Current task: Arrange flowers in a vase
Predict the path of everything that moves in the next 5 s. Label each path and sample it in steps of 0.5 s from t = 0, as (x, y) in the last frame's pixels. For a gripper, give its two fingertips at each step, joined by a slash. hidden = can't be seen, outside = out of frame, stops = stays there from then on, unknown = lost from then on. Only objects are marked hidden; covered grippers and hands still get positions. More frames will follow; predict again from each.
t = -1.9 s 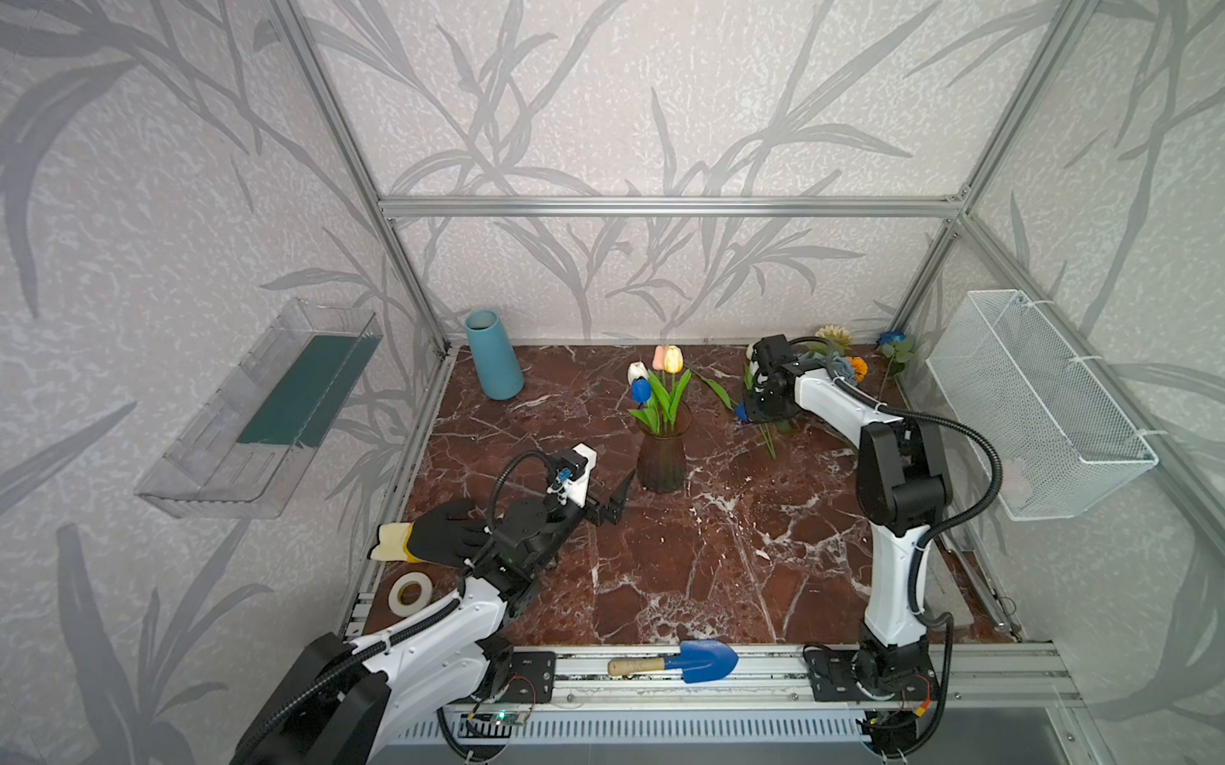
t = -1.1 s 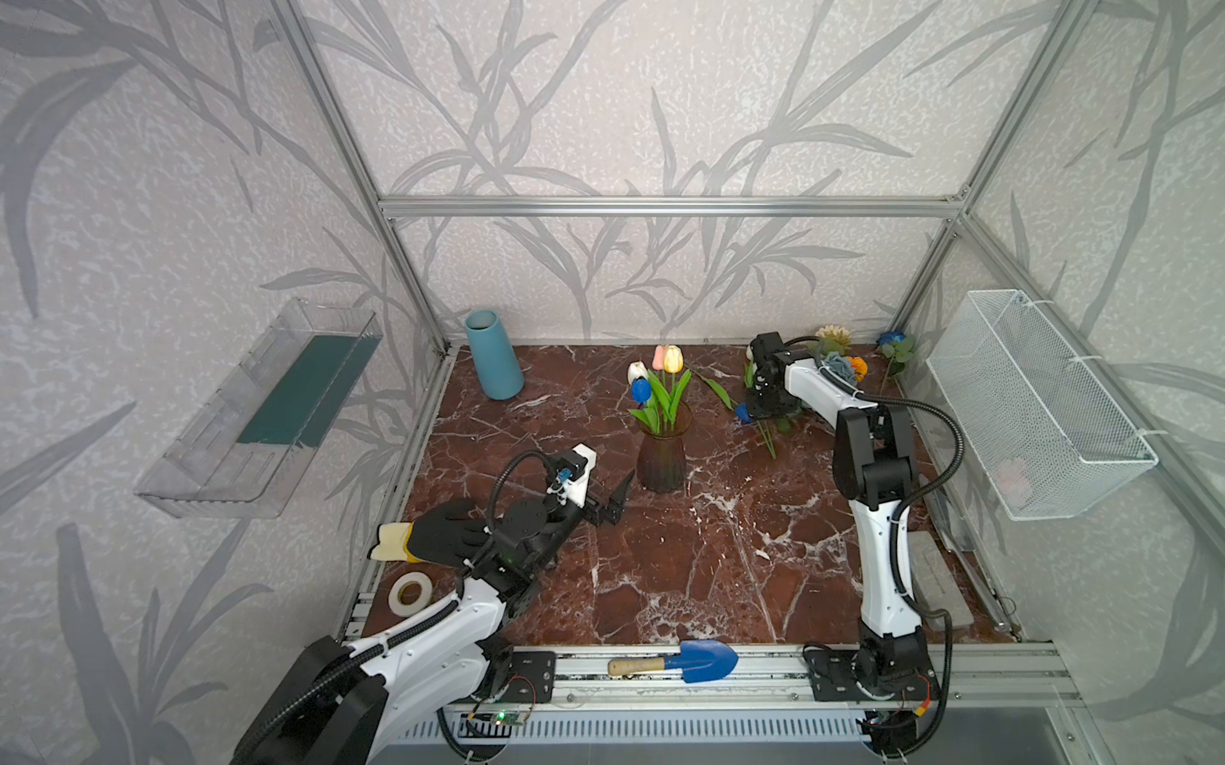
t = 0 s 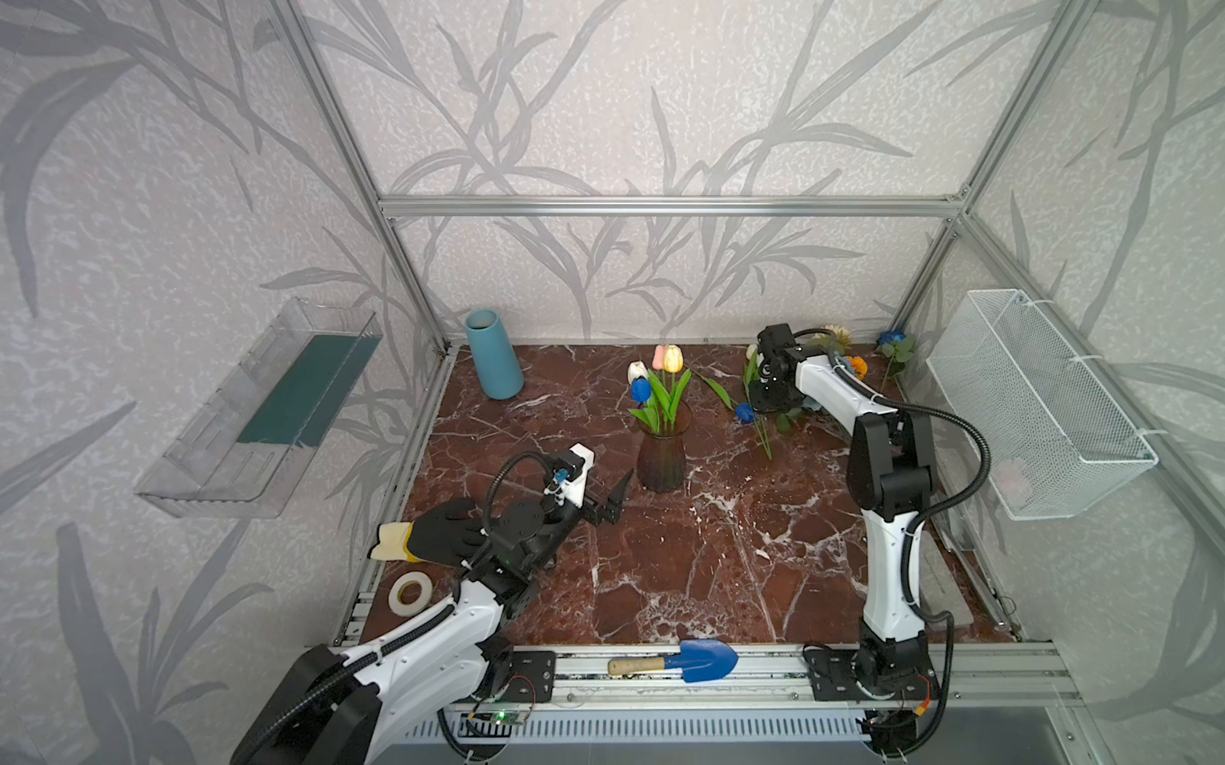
white tulip: (758, 392) (758, 392) (758, 392) (754, 375) (749, 361) (743, 359) (737, 358) (750, 390) (741, 339) (707, 320) (686, 322)
white tulip: (764, 402) (764, 402) (764, 402) (757, 388) (751, 377) (744, 377) (737, 377) (719, 410) stops
robot's right gripper: (762, 409)/(767, 408) (751, 404)/(761, 404) (754, 405)/(761, 405) (758, 406)/(758, 406) (751, 374)/(751, 374) (744, 341)/(744, 341) (744, 387)/(744, 387) (754, 423)/(754, 423) (743, 377)/(743, 377) (682, 365)/(682, 365) (670, 365)/(670, 365)

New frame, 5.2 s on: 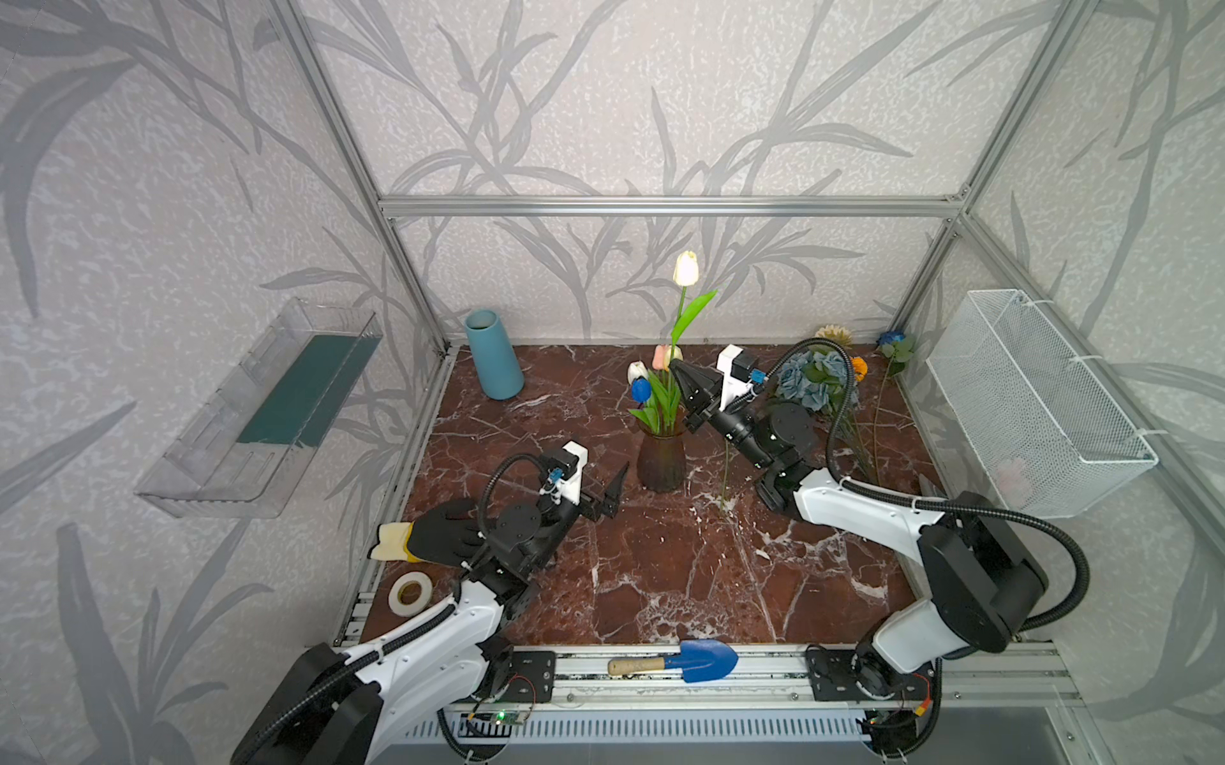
white tulip: (683, 325) (660, 386) (659, 398) stops
white tulip: (716, 417) (716, 417) (716, 417) (716, 417) (716, 417) (716, 417) (714, 413) (733, 348) (710, 322) (677, 328) (662, 348)
robot's left gripper: (581, 437)/(627, 463) (580, 438)/(626, 464) (580, 438)/(626, 463) (582, 439)/(627, 465) (591, 444)/(634, 472) (592, 444)/(635, 473) (590, 442)/(633, 473) (623, 452)/(656, 498) stops
robot's right gripper: (672, 364)/(672, 364) (661, 397)/(668, 391) (689, 394)/(701, 384) (734, 375)/(746, 374) (727, 456)/(741, 454) (720, 455)/(728, 455) (723, 448)/(723, 448) (745, 385)/(745, 385) (709, 359)/(709, 359) (678, 362)/(678, 362) (677, 383)/(677, 383)

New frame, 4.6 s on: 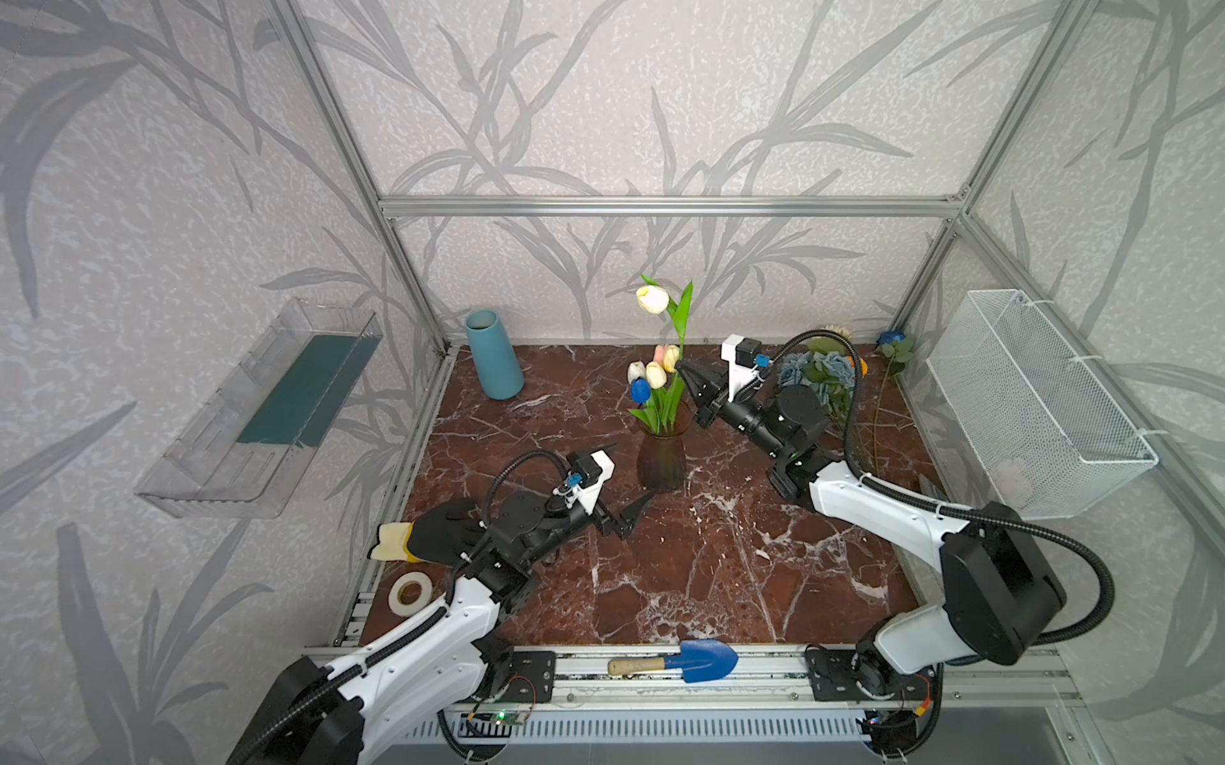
white tulip: (670, 329) (660, 353) (635, 418) (634, 434) stops
blue tulip: hidden (727, 400) (727, 400) (727, 400) (727, 400) (727, 400) (727, 400) (729, 412) (754, 435) (774, 452) (774, 475)
robot's left gripper: (620, 446)/(655, 490) (619, 446)/(655, 488) (613, 444)/(650, 484) (611, 442)/(649, 482) (619, 463)/(652, 511) (629, 468)/(661, 515) (627, 462)/(661, 508) (622, 458)/(657, 504) (620, 457)/(656, 502) (648, 451)/(679, 503) (655, 455)/(679, 498)
robot's right gripper: (678, 363)/(678, 363) (676, 384)/(676, 384) (677, 404)/(685, 396) (721, 379)/(732, 373) (724, 381)/(739, 378) (712, 402)/(728, 398) (701, 390)/(717, 385) (715, 400)/(716, 400) (748, 430)/(748, 430) (746, 459)/(746, 459) (779, 464)/(781, 462)

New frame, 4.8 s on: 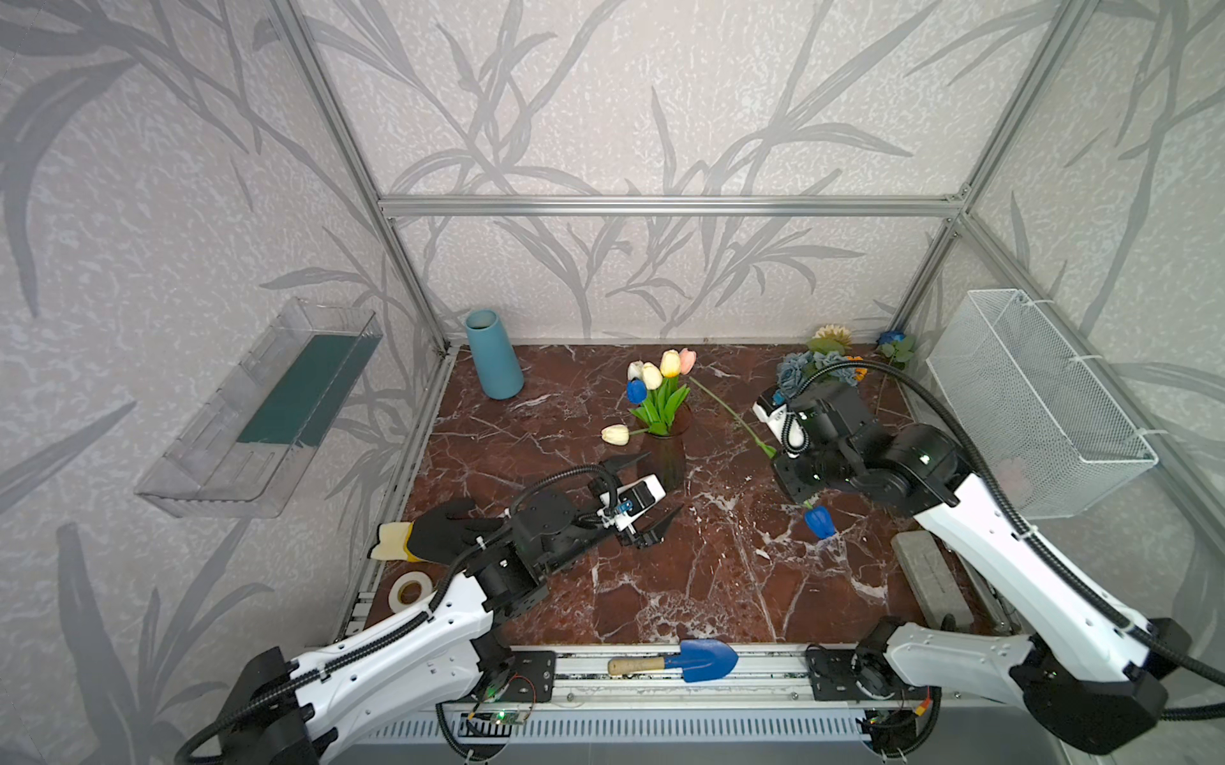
blue tulip: (779, 470) (767, 480) (756, 490) (741, 488) (715, 441) (689, 394) (679, 371) (681, 378) (677, 384) (703, 345) (693, 342)
robot's left gripper: (653, 453)/(682, 503) (650, 449)/(670, 484) (663, 467)/(674, 495) (666, 479)/(670, 487) (663, 480)/(663, 481) (641, 441)/(641, 441) (639, 417)/(639, 417) (657, 434)/(657, 434) (654, 430)/(661, 439) (607, 425)/(649, 470) (583, 450)/(629, 485)
robot's right gripper: (772, 463)/(773, 462) (760, 489)/(761, 487) (740, 500)/(740, 497) (727, 498)/(728, 495) (717, 497)/(720, 479) (750, 446)/(773, 404) (671, 443)/(692, 408) (642, 432)/(654, 409) (644, 413)/(645, 411) (682, 366)/(682, 365) (675, 366)/(676, 365)

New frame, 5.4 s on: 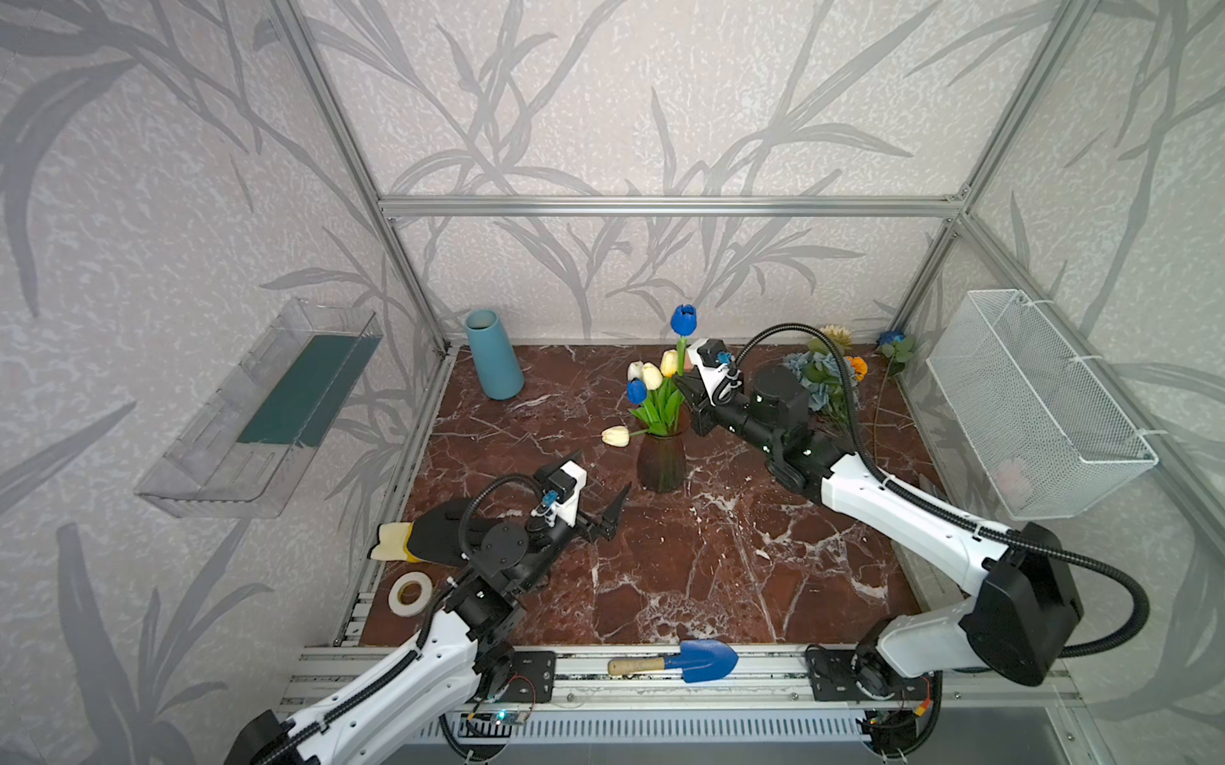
white tulip: (656, 400) (656, 400) (656, 400) (656, 400) (656, 395) (674, 334) (676, 304) stops
white tulip: (634, 438) (634, 438) (634, 438) (634, 438) (632, 431) (649, 361) (652, 327) stops
blue tulip: (680, 358) (664, 405) (660, 415) (660, 415) (659, 410) (676, 346) (676, 315) stops
brown glass vase: (662, 457) (662, 457) (662, 457) (662, 457) (662, 454) (677, 393) (679, 361) stops
robot's left gripper: (584, 451)/(630, 483) (577, 445)/(624, 474) (563, 437)/(612, 461) (564, 439)/(613, 463) (565, 439)/(613, 462) (565, 436)/(613, 459) (560, 434)/(609, 456) (527, 409)/(577, 419) (462, 363)/(509, 357) (454, 322)/(498, 318) (466, 324)/(501, 322)
robot's right gripper: (673, 377)/(674, 376) (667, 415)/(688, 395) (695, 465)/(726, 434) (648, 457)/(675, 425) (645, 438)/(665, 417) (671, 367)/(692, 355) (663, 341)/(683, 329) (662, 357)/(693, 339) (688, 362)/(721, 346) (697, 392)/(728, 367) (720, 404)/(750, 373)

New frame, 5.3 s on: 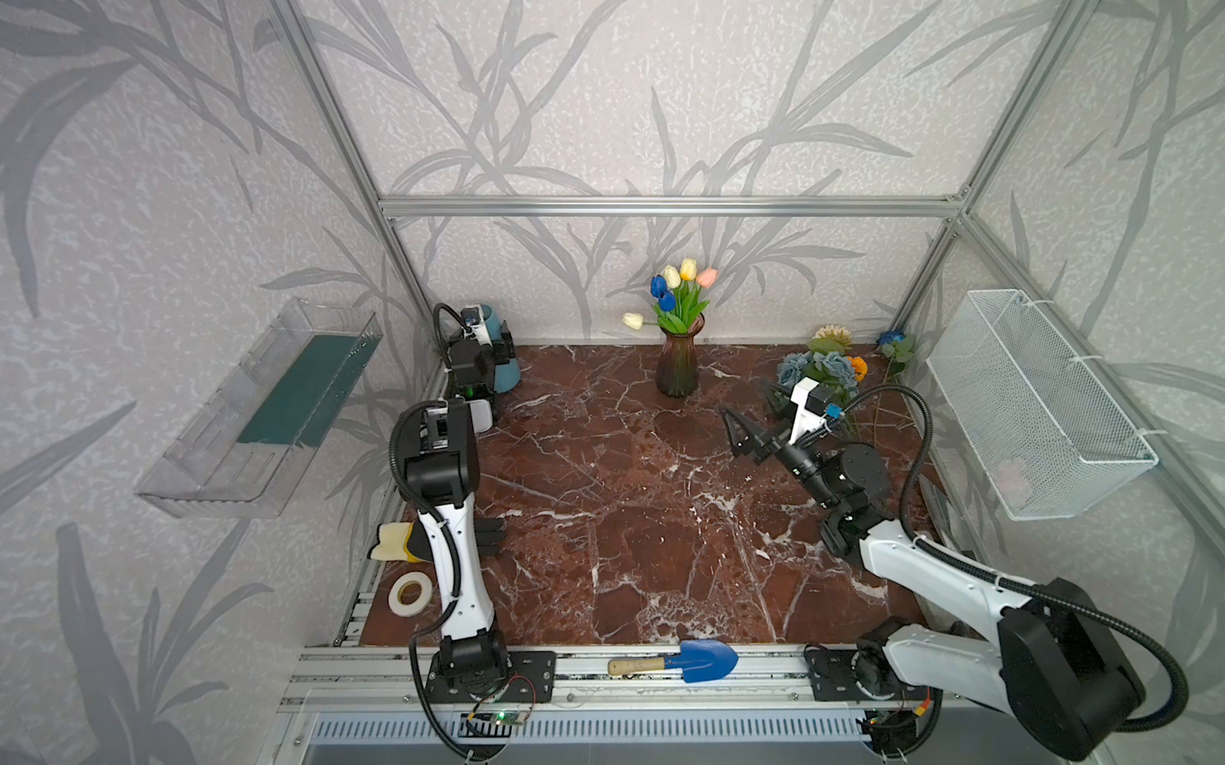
teal ceramic vase: (492, 350) (549, 395) (636, 457) (643, 463) stops
dusty blue rose bunch: (819, 398) (819, 398) (819, 398) (819, 398) (817, 395) (815, 391) (813, 387) (808, 375) (806, 353) (806, 333) (749, 284)
robot's left gripper: (465, 324)/(501, 323) (537, 374)/(573, 380) (644, 427)/(675, 452) (638, 426)/(672, 452) (633, 413)/(672, 443) (622, 405)/(664, 437) (612, 417)/(654, 447) (608, 420)/(651, 449) (607, 422)/(650, 450) (607, 421)/(650, 450) (593, 414)/(640, 440)
robot's right gripper: (724, 405)/(759, 381) (768, 360)/(800, 358) (839, 394)/(862, 399) (836, 426)/(866, 429) (833, 443)/(852, 443) (834, 440)/(840, 440) (831, 416)/(834, 416) (827, 402)/(827, 402) (825, 387)/(826, 387) (825, 372)/(825, 372) (780, 355)/(780, 355)

